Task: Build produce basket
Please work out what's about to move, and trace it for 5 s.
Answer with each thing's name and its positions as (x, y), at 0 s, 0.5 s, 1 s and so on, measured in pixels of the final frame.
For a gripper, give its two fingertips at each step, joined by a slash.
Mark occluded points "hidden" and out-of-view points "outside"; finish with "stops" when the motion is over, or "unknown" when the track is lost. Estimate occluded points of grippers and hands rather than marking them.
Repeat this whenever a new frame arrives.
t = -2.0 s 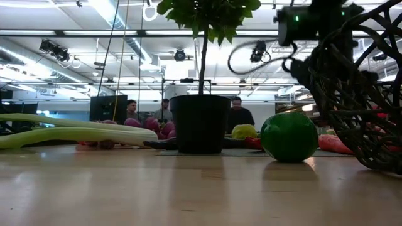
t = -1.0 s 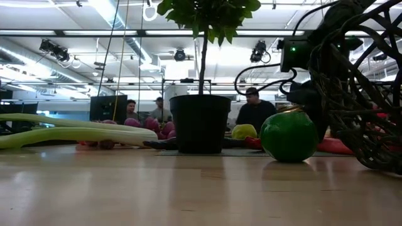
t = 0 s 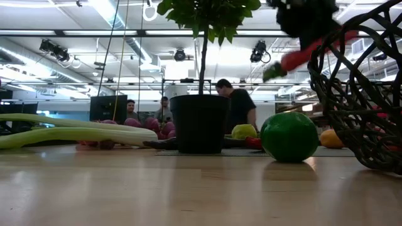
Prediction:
red carrot with green leaves: (309, 55) (353, 19) (386, 11) hidden (396, 149) stops
small tree in black pot: (202, 85) (210, 84) (214, 83) stops
robot's right gripper: (306, 46)/(311, 49) outside outside outside outside (348, 31)/(379, 40) (324, 40)/(351, 46) (307, 78)/(335, 80) (319, 118)/(343, 111) (329, 132)/(347, 123) (324, 134)/(345, 128)

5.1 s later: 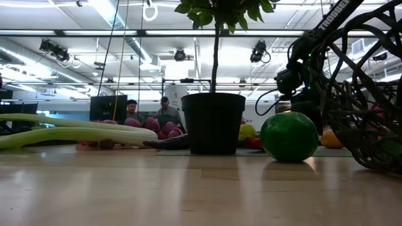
orange oblong vegetable: (335, 139) (335, 139) (335, 139) (336, 137) (341, 119) (347, 70) (376, 26) hidden (398, 139) stops
robot's right gripper: (322, 134)/(344, 130) (327, 138)/(350, 134) (326, 140)/(348, 136) (331, 140)/(344, 136) (343, 122)/(356, 119) (331, 61)/(350, 68) (384, 4)/outside outside (379, 56)/outside (386, 100)/outside (381, 110)/outside

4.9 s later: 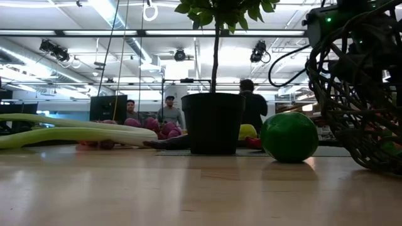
red-orange mango: (378, 123) (378, 123) (378, 123) (378, 123) (376, 120) (366, 83) (372, 33) (386, 24) hidden hidden hidden
small tree in black pot: (215, 83) (215, 83) (215, 83) (215, 83) (215, 83) (215, 83) (219, 83) (225, 82) stops
robot's right gripper: (382, 109)/outside (391, 120)/outside (398, 131)/outside outside (398, 141)/outside (343, 79)/(359, 79) (393, 6)/outside outside (384, 17)/outside (334, 62)/(362, 62) (313, 86)/(333, 82)

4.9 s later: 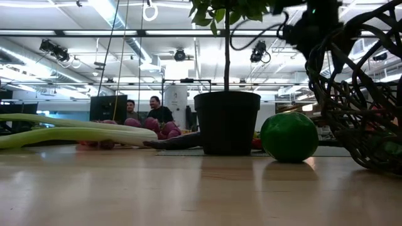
robot's right gripper: (317, 79)/(338, 75) (283, 100)/(306, 102) (279, 114)/(301, 118) (281, 116)/(288, 116) (285, 127)/(290, 127) (283, 127)/(287, 127) (281, 124)/(281, 124) (279, 125)/(279, 125) (284, 119)/(284, 119) (277, 116)/(276, 118) (283, 124)/(282, 125)

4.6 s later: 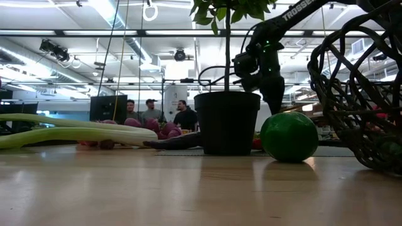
green grape bunch: (268, 134) (268, 134) (268, 134) (268, 134) (268, 134) (269, 113) (267, 80) (263, 54) (302, 34) (340, 13) (363, 1)
small tree in black pot: (227, 82) (227, 82) (227, 82) (227, 82) (227, 82) (227, 82) (227, 82) (225, 82) (231, 82) (236, 81) (240, 81)
robot's left gripper: outside outside outside outside outside outside outside outside outside outside (118, 20)/(119, 8)
robot's right gripper: (277, 117)/(276, 119) (282, 124)/(282, 125) (278, 126)/(277, 127) (276, 129)/(276, 129) (278, 128)/(278, 128) (273, 100)/(273, 100) (265, 60)/(265, 60) (267, 37)/(267, 37) (302, 20)/(302, 20) outside outside

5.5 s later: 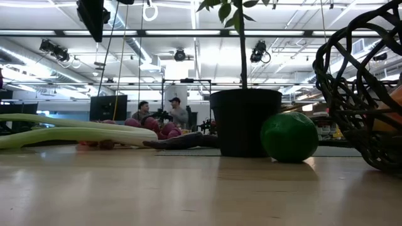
pale green celery stalk: (72, 132) (72, 132) (72, 132) (72, 132) (72, 132) (69, 132) (66, 113) (65, 67) (151, 1) (109, 4) hidden
robot's left gripper: (99, 43)/(99, 31) (92, 45)/(100, 35) (42, 78)/(54, 77) (87, 94)/(92, 94) (93, 121)/(96, 123) (97, 140)/(101, 141) (81, 121)/(83, 121) (74, 74)/(76, 71) outside outside outside

